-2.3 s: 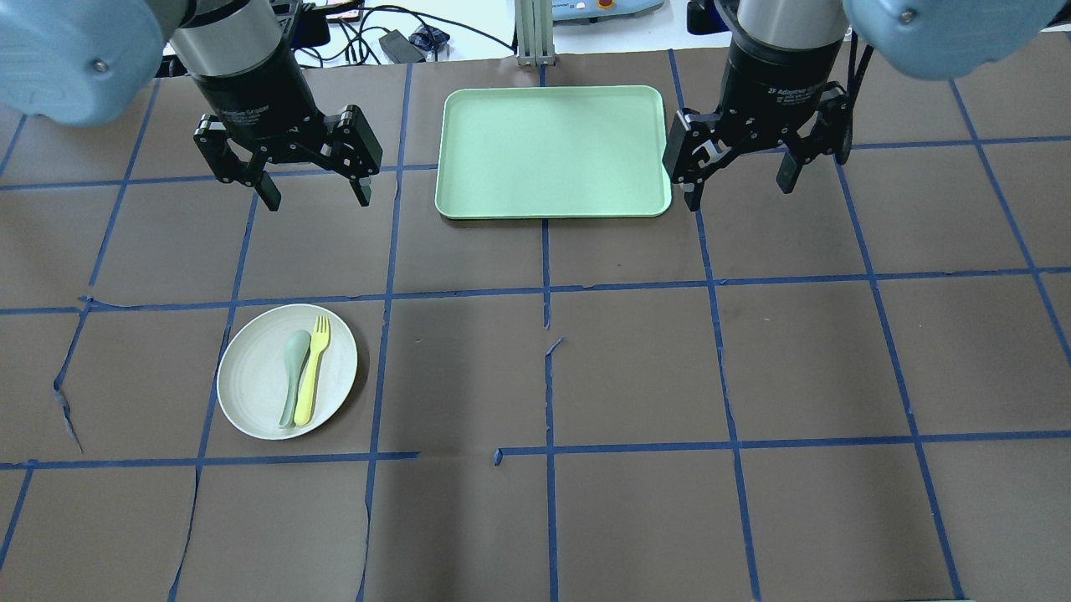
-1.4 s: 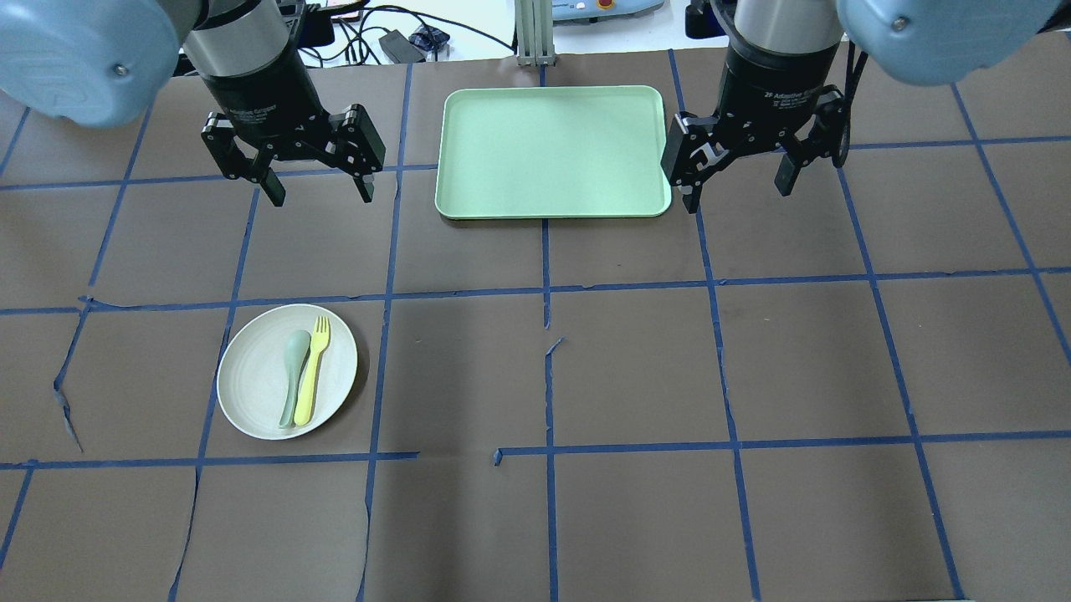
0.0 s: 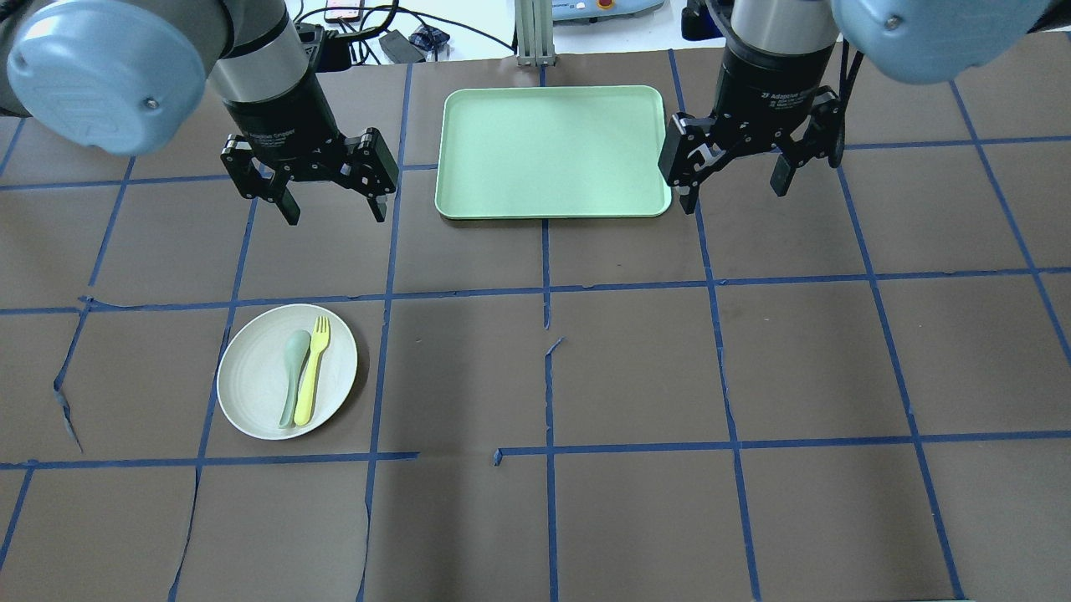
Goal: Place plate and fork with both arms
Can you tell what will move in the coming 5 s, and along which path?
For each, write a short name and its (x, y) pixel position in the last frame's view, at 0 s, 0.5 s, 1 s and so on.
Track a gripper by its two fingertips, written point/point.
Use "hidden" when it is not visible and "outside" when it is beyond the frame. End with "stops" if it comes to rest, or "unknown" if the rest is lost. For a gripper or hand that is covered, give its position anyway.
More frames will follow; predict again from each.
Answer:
robot's left gripper: (301, 221)/(380, 217) (306, 213)/(383, 209) (314, 202)/(390, 197) (331, 207)/(405, 200) (306, 208)/(382, 206) (215, 217)/(290, 209) (124, 289)/(192, 275) (165, 360)/(226, 348) (190, 386)/(244, 380) (198, 388)/(248, 383) (223, 386)/(235, 385)
robot's right gripper: (690, 207)/(773, 192) (695, 207)/(778, 191) (700, 206)/(784, 191) (700, 207)/(784, 192) (706, 207)/(790, 190) (696, 203)/(775, 187) (690, 204)/(769, 191) (688, 218)/(766, 207) (687, 227)/(765, 215) stops

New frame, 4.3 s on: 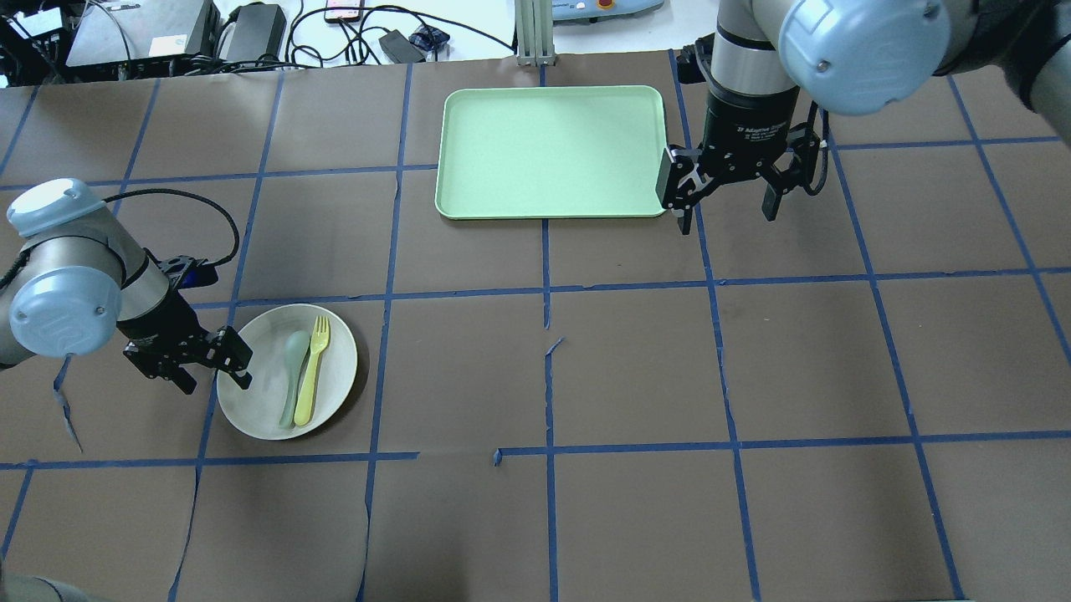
white round plate: (288, 371) (288, 363) (288, 355) (290, 335) (308, 298) (347, 245) (406, 191) (463, 139) (500, 128) (530, 137) (536, 146)
yellow plastic fork: (311, 370) (312, 363) (313, 357) (314, 340) (335, 305) (374, 248) (429, 193) (483, 140) (518, 129) (547, 139) (553, 148)
pale green spoon: (295, 375) (295, 367) (295, 360) (296, 341) (317, 306) (357, 252) (413, 198) (468, 147) (502, 136) (532, 146) (538, 154)
robot's left gripper: (195, 389)/(247, 384) (208, 388)/(244, 384) (226, 377)/(234, 377) (221, 329)/(224, 329) (239, 304)/(242, 304) (288, 261)/(290, 260) (361, 208)/(363, 207) (402, 161)/(404, 160) (458, 144)/(460, 142) (479, 156)/(482, 155) (480, 167)/(482, 166)
robot's right gripper: (687, 228)/(764, 216) (687, 228)/(764, 216) (688, 229)/(764, 217) (689, 230)/(765, 217) (689, 230)/(765, 217) (687, 231)/(763, 219) (685, 237)/(761, 224) (684, 241)/(760, 228) (681, 241)/(756, 229) stops

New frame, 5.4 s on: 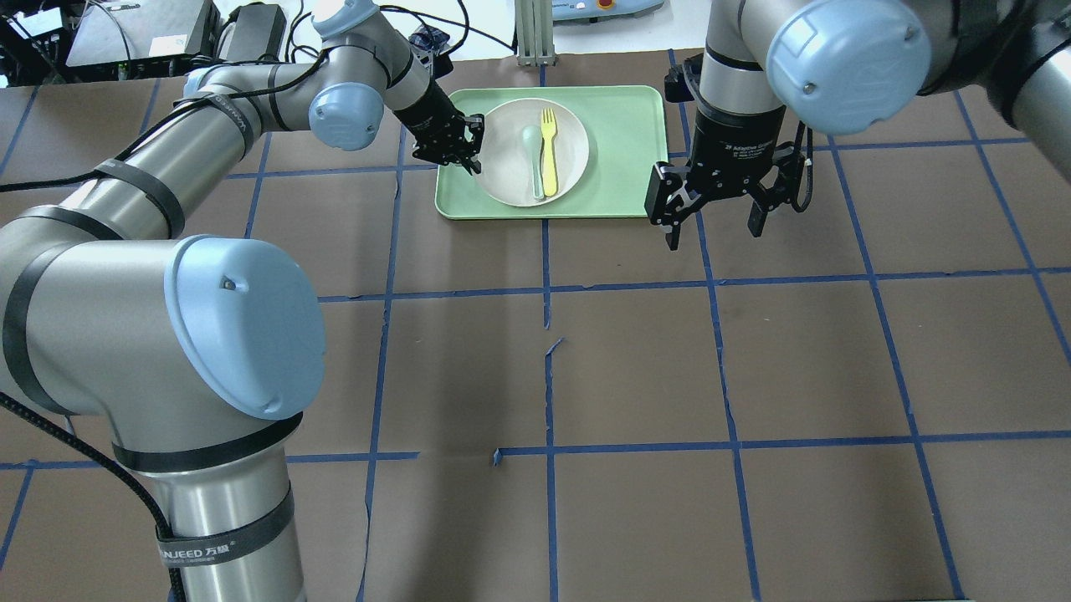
robot's left gripper: (474, 171)/(477, 170) (460, 157)/(483, 147) (359, 158)/(413, 143) (246, 188)/(311, 183) (219, 201)/(285, 197) (206, 206)/(275, 206) (212, 218)/(281, 219) (214, 219)/(282, 220) (216, 223)/(284, 224) (218, 224)/(286, 225) (222, 229)/(289, 230)
robot's right gripper: (675, 244)/(750, 232) (671, 239)/(747, 229) (658, 212)/(731, 205) (626, 186)/(692, 181) (583, 158)/(631, 156) (564, 156)/(600, 156) (551, 139)/(575, 139) (545, 143)/(568, 144) (545, 153)/(568, 153) (548, 161)/(571, 161) (542, 163)/(566, 163)

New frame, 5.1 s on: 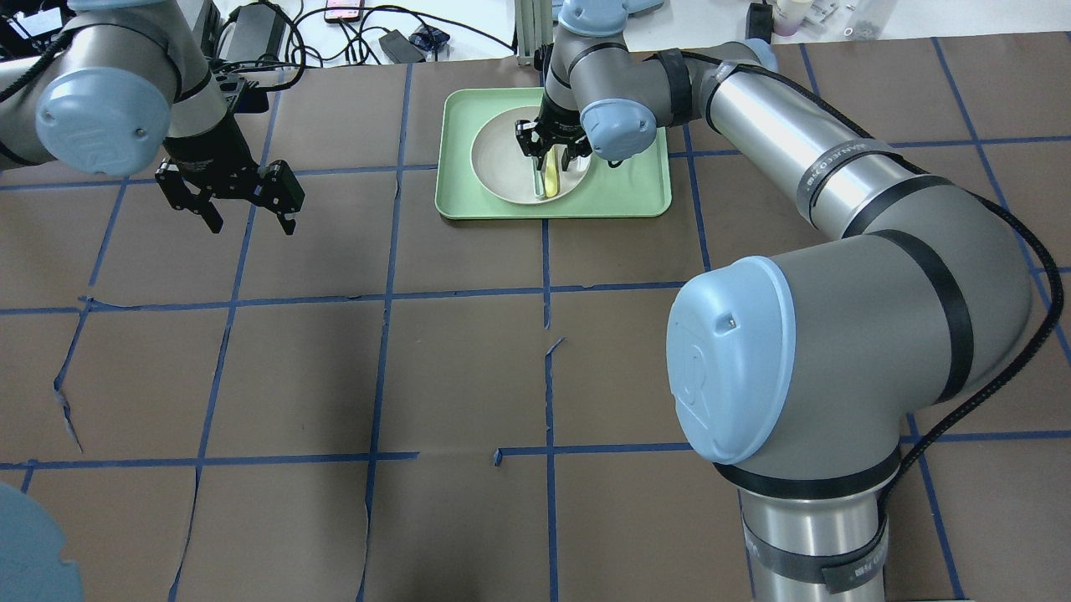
yellow plastic fork: (551, 157) (551, 157) (552, 157) (554, 157) (557, 157) (559, 150) (559, 131) (590, 109) (607, 115) (622, 126) (620, 134)
pale green spoon: (535, 162) (535, 162) (536, 162) (536, 162) (537, 162) (517, 166) stops
robot's left gripper: (222, 229)/(290, 231) (223, 228)/(290, 229) (224, 228)/(290, 229) (226, 230)/(292, 231) (226, 228)/(292, 229) (228, 233)/(294, 234) (229, 233)/(295, 234) (232, 237)/(297, 238) (234, 236)/(299, 236) (242, 237)/(307, 238) (243, 238)/(308, 239)
robot's right gripper: (542, 164)/(565, 164) (540, 166)/(565, 167) (548, 166)/(573, 165) (548, 172)/(573, 172) (549, 175)/(572, 175) (557, 172)/(563, 172) (557, 153)/(563, 153) (584, 133)/(591, 134) (609, 146)/(614, 146) (618, 150)/(623, 151) (616, 160)/(621, 161)

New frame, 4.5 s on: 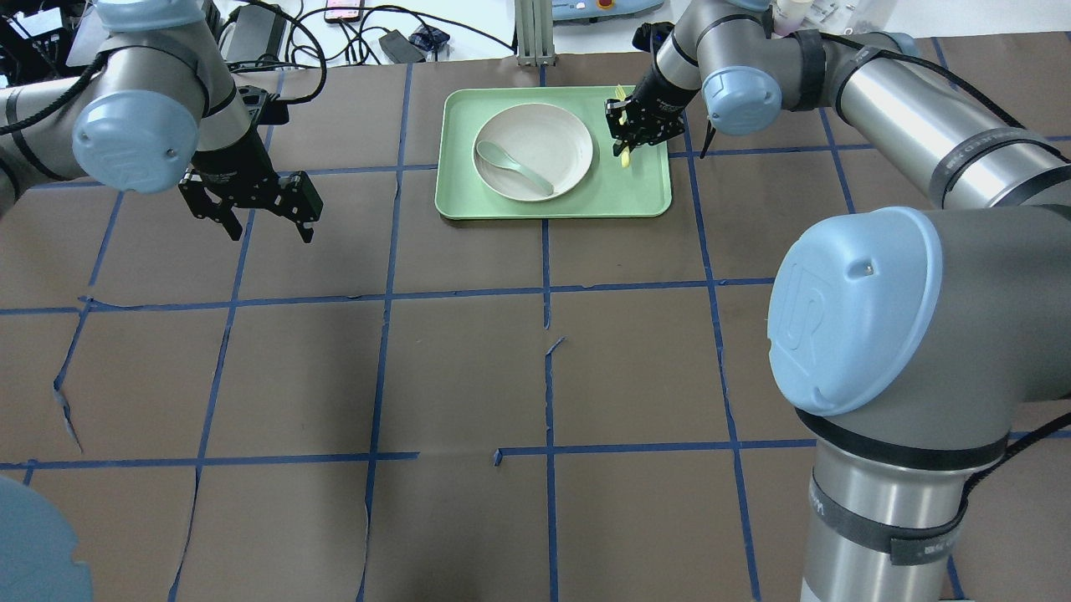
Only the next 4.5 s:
yellow plastic fork: (623, 127) (620, 135) (617, 143) stops
robot's left gripper: (242, 237)/(307, 239) (243, 238)/(308, 239) (245, 237)/(309, 239) (236, 229)/(302, 232) (247, 245)/(314, 247) (253, 222)/(324, 217) (191, 189)/(275, 185) (228, 197)/(311, 187) (250, 198)/(333, 191) (302, 196)/(383, 195)
robot's right gripper: (618, 150)/(623, 151) (616, 160)/(621, 161) (604, 156)/(632, 163) (639, 151)/(696, 157) (686, 138)/(756, 137) (714, 148)/(792, 142) (725, 158)/(808, 150) (726, 163)/(809, 155) stops

